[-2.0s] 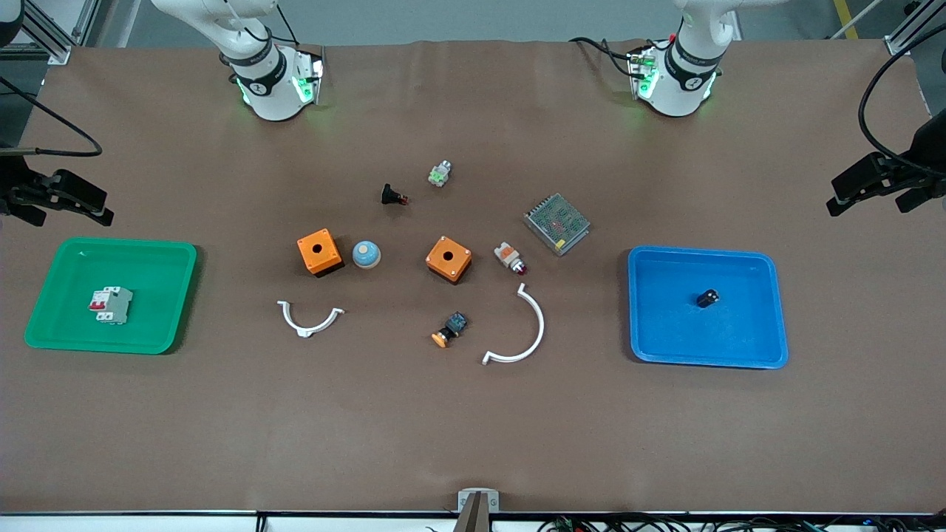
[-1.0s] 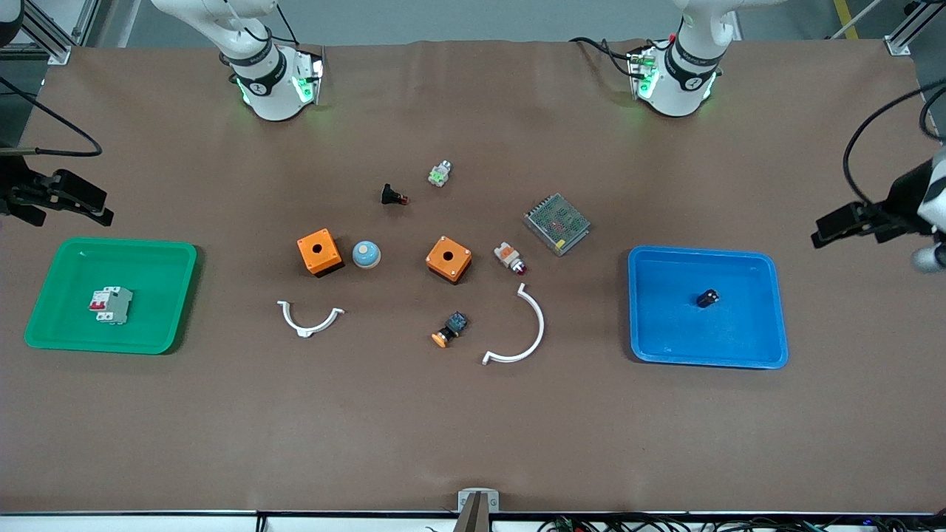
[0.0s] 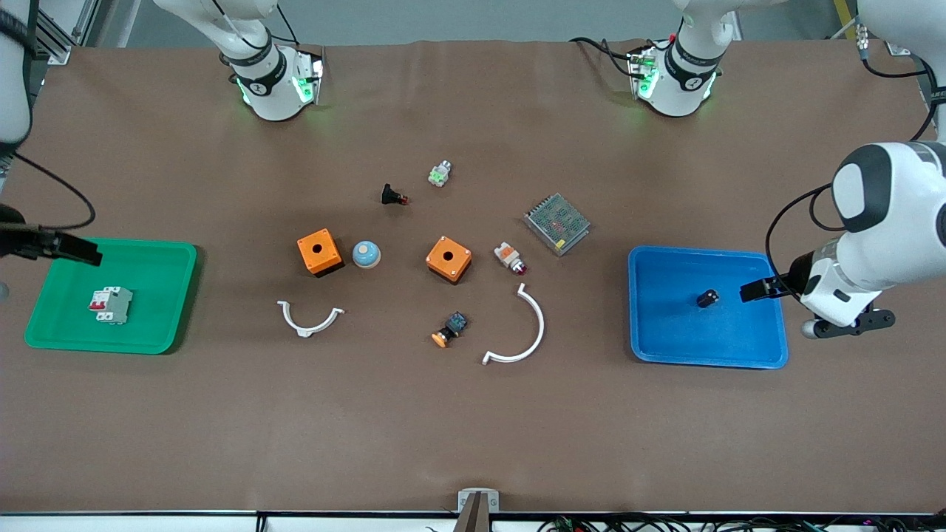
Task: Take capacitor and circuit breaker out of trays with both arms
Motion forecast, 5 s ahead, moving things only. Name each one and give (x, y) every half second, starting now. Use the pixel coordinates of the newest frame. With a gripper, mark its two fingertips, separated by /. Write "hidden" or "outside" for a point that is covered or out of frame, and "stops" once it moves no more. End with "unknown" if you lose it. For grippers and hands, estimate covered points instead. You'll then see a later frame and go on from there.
white and red circuit breaker: (111, 304) (111, 304) (111, 304) (111, 304) (111, 304) (111, 304) (111, 304) (117, 299) (156, 276) (194, 253) (286, 270)
small black capacitor: (708, 299) (708, 299) (708, 299) (708, 299) (708, 299) (708, 299) (708, 299) (706, 300) (695, 308) (683, 316) (663, 318)
robot's left gripper: (744, 297)/(788, 289) (723, 297)/(764, 290) (706, 289)/(743, 282) (699, 290)/(729, 285) (697, 290)/(722, 285) (698, 293)/(721, 288) (698, 295)/(717, 292) (702, 297)/(714, 294) (700, 311)/(713, 308) (677, 318)/(690, 315) (656, 321)/(669, 317)
robot's right gripper: (40, 256)/(98, 262) (30, 292)/(82, 291) (22, 307)/(70, 301) (41, 316)/(85, 311) (75, 313)/(115, 308) (80, 307)/(117, 303) (94, 306)/(111, 304) (91, 301)/(108, 298) (76, 268)/(95, 265) (173, 254)/(194, 252) (273, 271)/(292, 269)

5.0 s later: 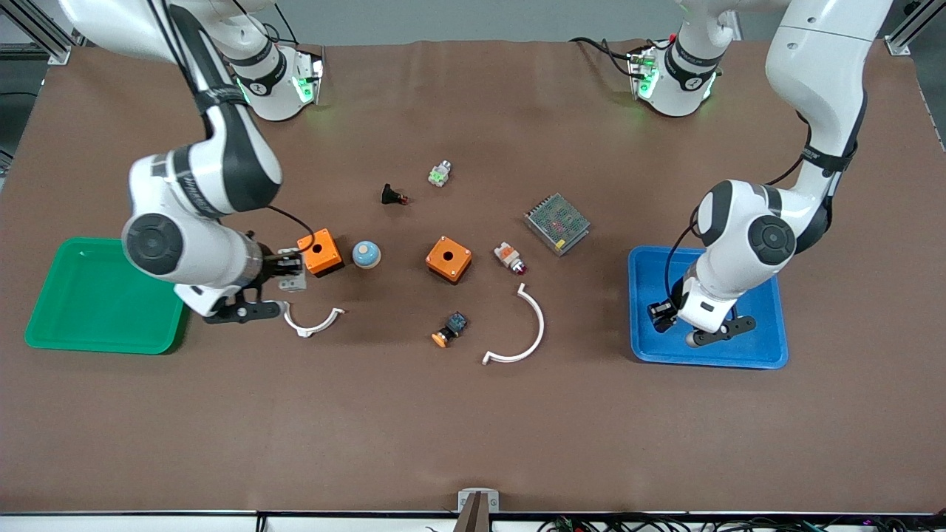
white and red circuit breaker: (290, 270) (345, 277) (372, 282) (387, 286) stops
small black capacitor: (662, 318) (647, 319) (606, 316) (549, 312) (513, 309) (510, 308) (517, 313) stops
robot's left gripper: (655, 321)/(668, 317) (642, 322)/(655, 319) (608, 322)/(622, 320) (540, 319)/(554, 317) (509, 312)/(523, 311) (505, 314)/(532, 313) (539, 332)/(584, 326) (644, 336)/(697, 328) (746, 276)/(808, 268) (836, 226)/(901, 217) (844, 195)/(909, 186)
robot's right gripper: (276, 272)/(295, 270) (336, 273)/(354, 273) (368, 277)/(385, 278) (377, 282)/(393, 284) (380, 286)/(396, 289) (364, 267)/(402, 273) (295, 207)/(343, 213) (195, 195)/(245, 194) (117, 197)/(170, 192) (75, 183)/(136, 178) (58, 181)/(121, 176)

